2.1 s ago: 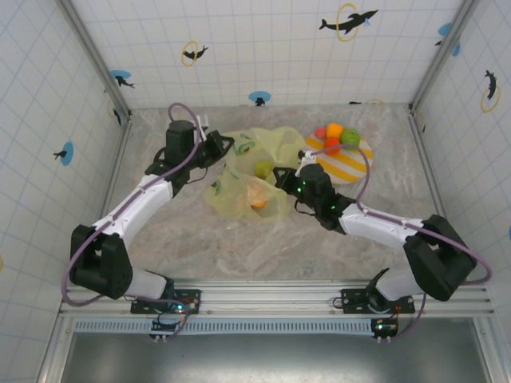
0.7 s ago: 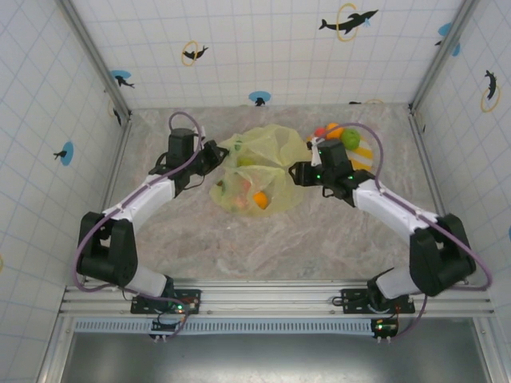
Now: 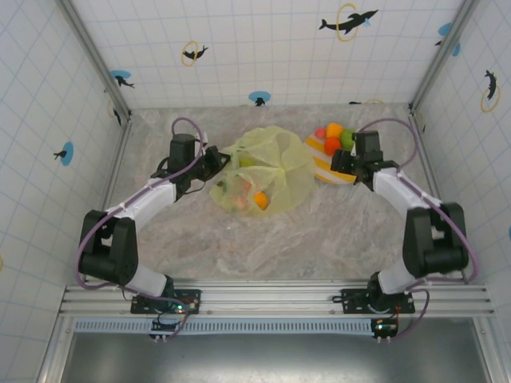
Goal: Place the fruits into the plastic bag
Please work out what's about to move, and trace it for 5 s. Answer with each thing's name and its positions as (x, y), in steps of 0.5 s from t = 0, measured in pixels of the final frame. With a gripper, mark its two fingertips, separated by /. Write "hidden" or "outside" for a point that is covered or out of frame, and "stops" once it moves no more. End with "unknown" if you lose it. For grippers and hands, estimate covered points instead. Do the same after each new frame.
red-orange fruit: (332, 146) (332, 146) (332, 146) hidden hidden hidden hidden hidden (251, 158) stops
robot's right gripper: (333, 158)/(357, 163) (323, 144)/(346, 148) (322, 143)/(342, 147) (325, 149)/(339, 151) (320, 164)/(334, 163) (282, 191)/(295, 187) (254, 172)/(268, 169) (254, 163)/(273, 161) (271, 170)/(288, 165) (304, 164)/(326, 160) (316, 140)/(338, 140)

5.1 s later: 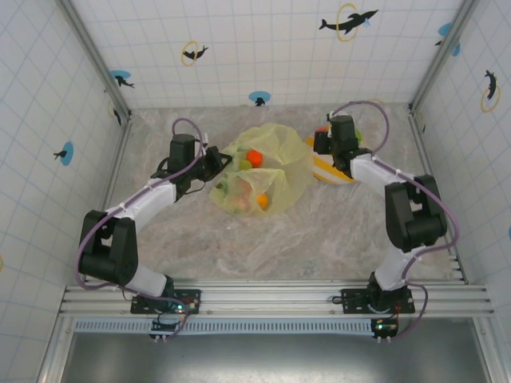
green apple: (350, 138) hidden hidden hidden hidden hidden hidden hidden hidden (282, 177) (278, 178)
robot's right gripper: (317, 136)/(336, 136) (324, 128)/(343, 128) (337, 130)/(360, 130) (339, 142)/(362, 142) (340, 140)/(363, 140) (340, 137)/(362, 137) (343, 137)/(361, 136) (347, 149)/(366, 150) (312, 175)/(328, 173) (280, 181)/(294, 176) (257, 177)/(271, 172)

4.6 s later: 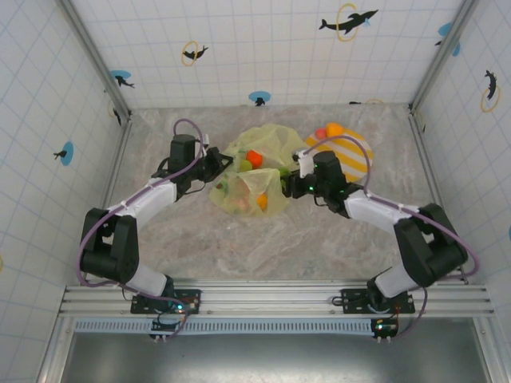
green apple: (282, 177) (278, 179) (273, 180) (269, 182) stops
orange: (334, 131) (334, 131) (334, 131) (334, 131) (334, 131) (334, 131) hidden hidden hidden hidden (305, 176)
robot's right gripper: (274, 181)/(287, 175) (259, 175)/(274, 171) (263, 166)/(282, 163) (277, 167)/(294, 164) (297, 162)/(315, 156) (333, 140)/(356, 147) (326, 114)/(347, 122) (325, 121)/(344, 129) (331, 124)/(345, 130) (346, 133)/(359, 139) (310, 164)/(324, 163)

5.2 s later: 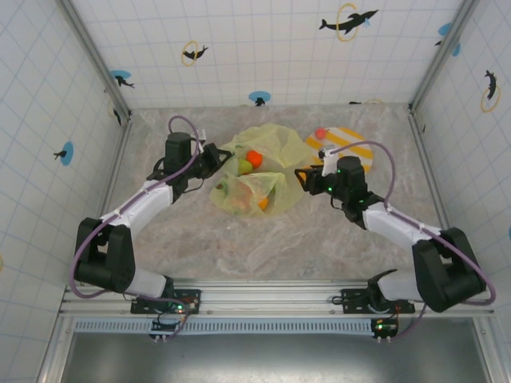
orange: (305, 176) (279, 172) (266, 167) (263, 162) stops
robot's right gripper: (296, 171)/(309, 168) (269, 174)/(282, 170) (259, 155)/(273, 153) (257, 148)/(274, 146) (262, 152)/(279, 149) (268, 169)/(282, 163) (290, 160)/(309, 151) (318, 145)/(347, 144) (329, 146)/(358, 148) (313, 150)/(336, 151) (311, 132)/(331, 134)

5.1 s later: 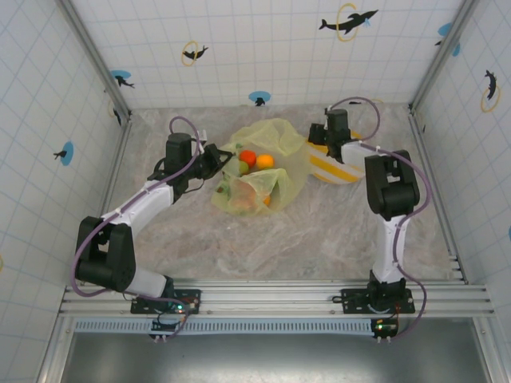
small pink peach: hidden hidden hidden hidden (329, 156) (306, 169) hidden (251, 168) (252, 170) stops
robot's right gripper: (311, 128)/(331, 131) (315, 127)/(332, 131) (315, 130)/(327, 133) (319, 131)/(328, 134) (328, 141)/(338, 143) (297, 169)/(306, 167) (267, 170)/(274, 167) (249, 166)/(258, 163) (253, 163)/(265, 159) (275, 169)/(287, 165) (295, 170)/(311, 166)

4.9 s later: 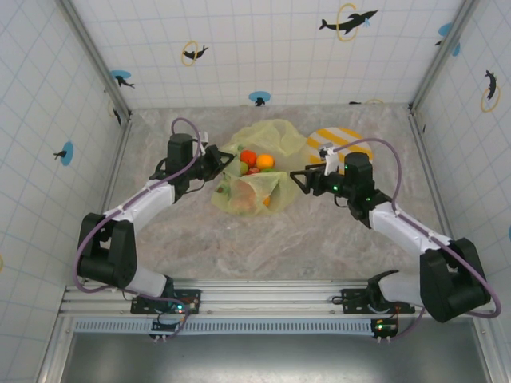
red-orange fruit: (248, 158) (248, 158) (248, 158) (262, 157) (271, 157) stops
orange: (265, 162) (265, 162) (265, 162) (272, 156) (270, 152) (259, 154) stops
yellow-green pear: (240, 168) (240, 168) (241, 168) (249, 168) (255, 169) stops
orange: (262, 199) (262, 199) (264, 199) (276, 192) (276, 194) (263, 204) (259, 207) stops
robot's left gripper: (233, 157)/(233, 157) (233, 157)/(233, 157) (233, 157)/(233, 157) (229, 150)/(229, 150) (226, 146)/(226, 146) (222, 151)/(222, 151) (224, 151)/(224, 151) (215, 154)/(224, 147) (189, 148)/(204, 140) (158, 193)/(181, 178) (143, 204)/(170, 194)
robot's right gripper: (291, 174)/(304, 168) (296, 171)/(315, 173) (296, 175)/(299, 175) (295, 151)/(295, 151) (286, 142)/(287, 142) (290, 140)/(291, 140) (296, 140)/(297, 140) (305, 140)/(325, 139) (335, 134)/(365, 134) (346, 178)/(376, 182) (363, 200)/(392, 207)

